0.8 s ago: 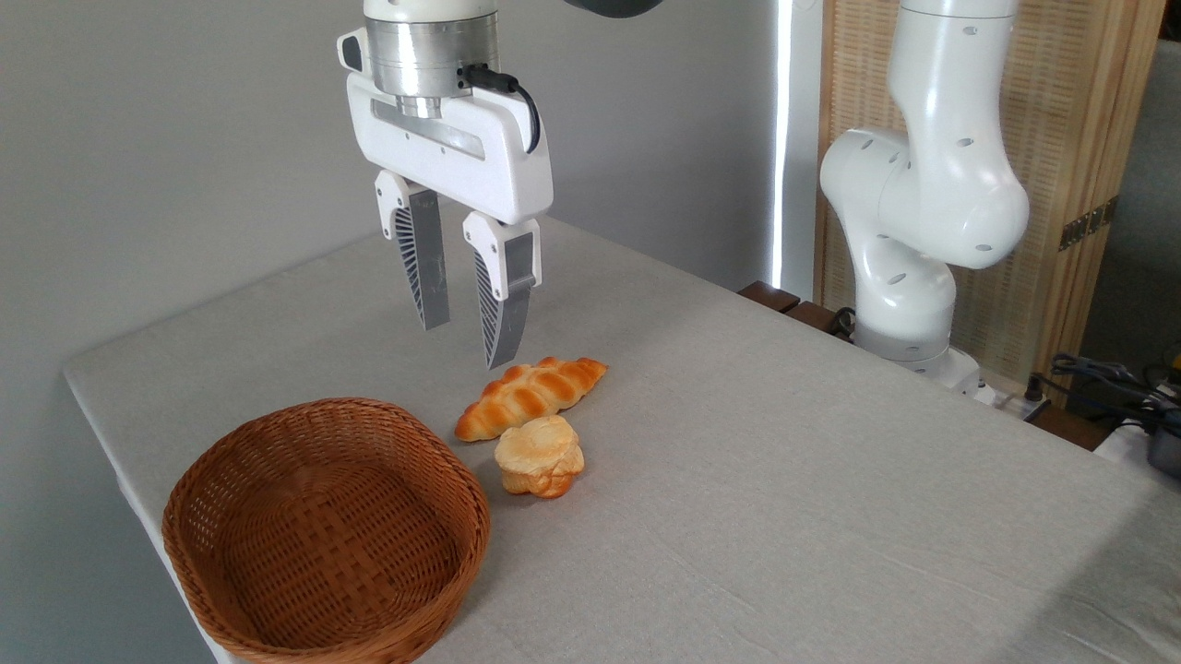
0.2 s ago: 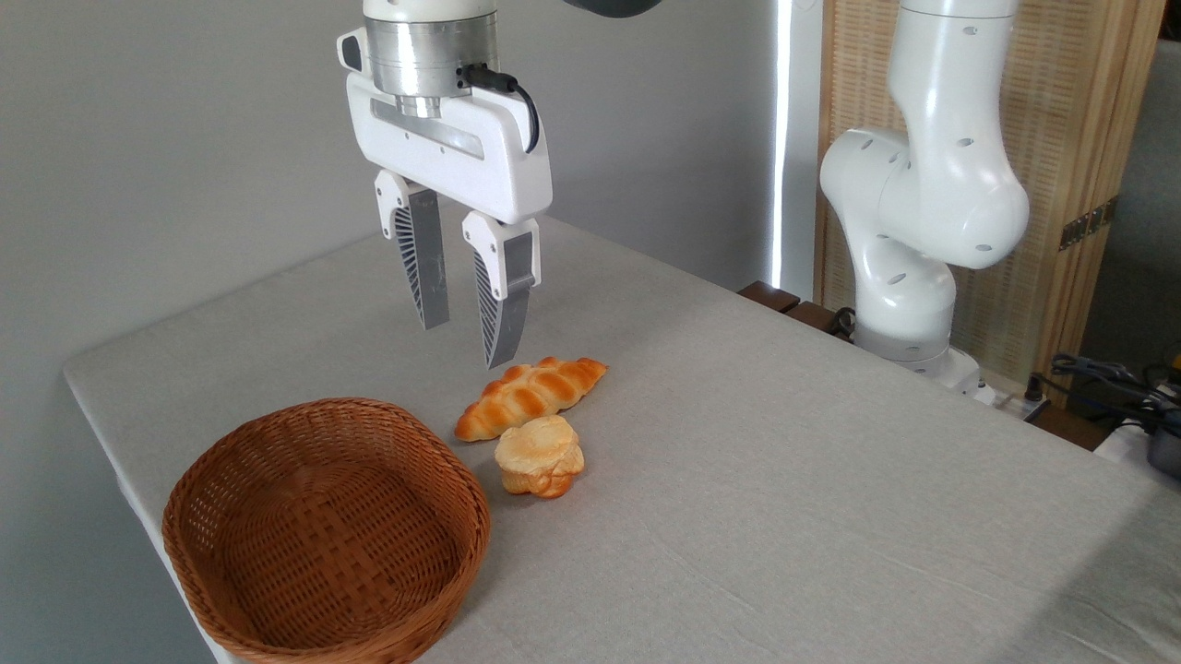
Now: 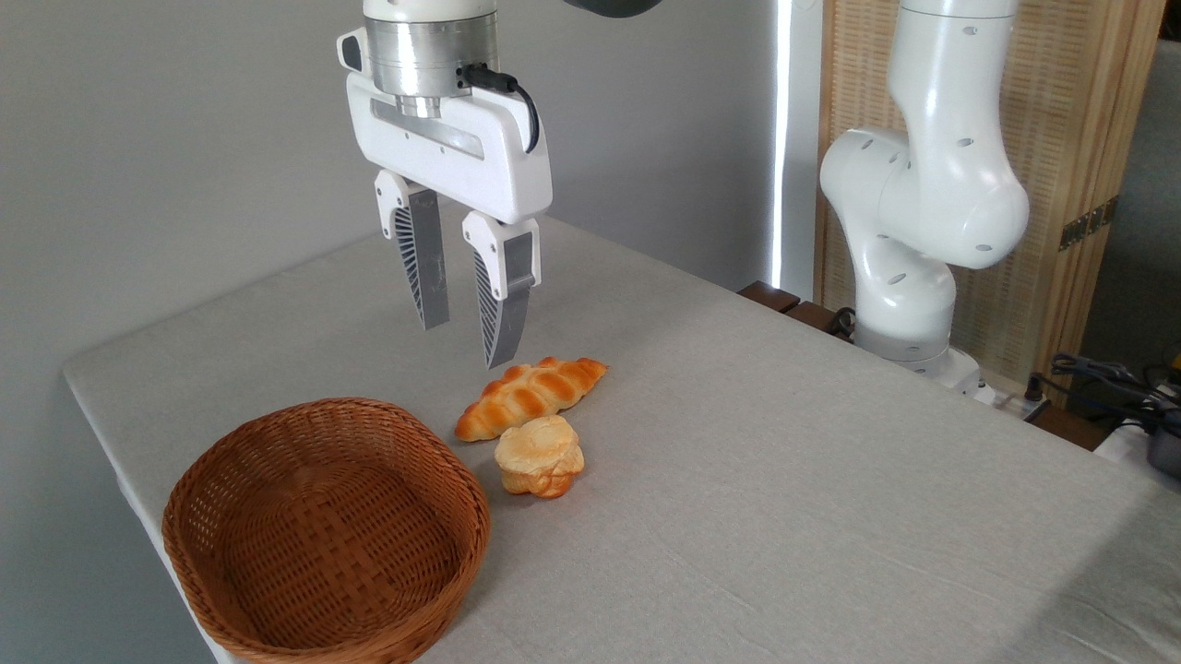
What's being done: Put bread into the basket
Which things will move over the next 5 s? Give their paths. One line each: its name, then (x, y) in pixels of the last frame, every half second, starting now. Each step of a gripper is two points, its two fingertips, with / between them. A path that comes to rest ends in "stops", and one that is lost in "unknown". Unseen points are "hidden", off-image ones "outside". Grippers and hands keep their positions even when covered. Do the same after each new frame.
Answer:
round golden bread roll: (539, 456) (539, 456) (539, 456) (539, 456) (539, 456) (541, 457) (538, 456) (540, 459) (542, 459) (495, 451) (435, 442)
robot gripper: (436, 326)/(498, 365) (436, 326)/(498, 365) (434, 328)/(497, 367) (454, 352)/(513, 391) (489, 391)/(542, 430) (522, 424)/(572, 461) (525, 432)/(572, 470) (530, 439)/(566, 468) (533, 442)/(563, 465) (488, 433)/(516, 454) (431, 421)/(458, 442)

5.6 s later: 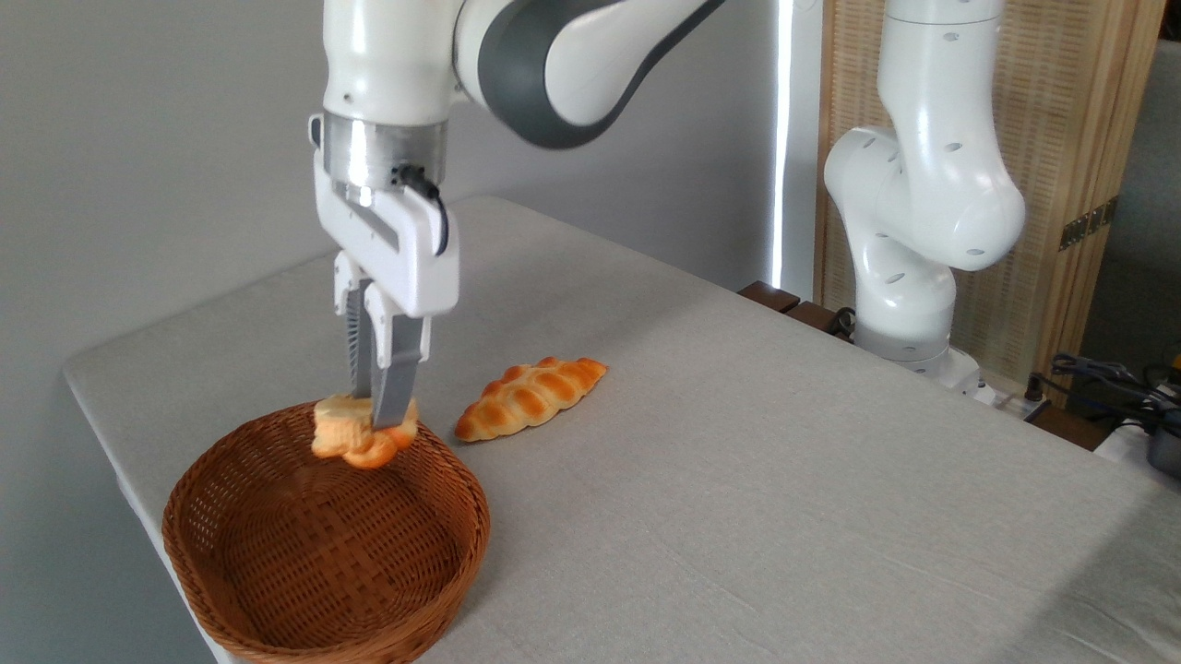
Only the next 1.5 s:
round golden bread roll: (364, 430) (348, 489) (332, 548) (319, 596)
robot gripper: (364, 406)/(387, 426) (381, 383)/(415, 413) (399, 361)/(443, 400) (413, 343)/(465, 389)

